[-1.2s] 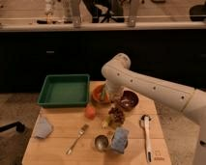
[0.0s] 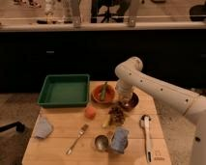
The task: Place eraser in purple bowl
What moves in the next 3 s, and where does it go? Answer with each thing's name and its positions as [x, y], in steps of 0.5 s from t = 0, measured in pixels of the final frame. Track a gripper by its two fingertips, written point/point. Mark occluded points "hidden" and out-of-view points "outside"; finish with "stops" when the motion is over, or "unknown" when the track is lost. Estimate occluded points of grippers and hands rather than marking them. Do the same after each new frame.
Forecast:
small eraser: [123, 104] [125, 103] [126, 103] [127, 102] [127, 102] [127, 102] hidden
robot's right gripper: [122, 100]/[121, 100] [124, 99]/[123, 99] [126, 99]/[125, 99] [127, 98]/[126, 98] [132, 98]/[121, 99] [136, 97]/[118, 99] [136, 97]/[118, 99]

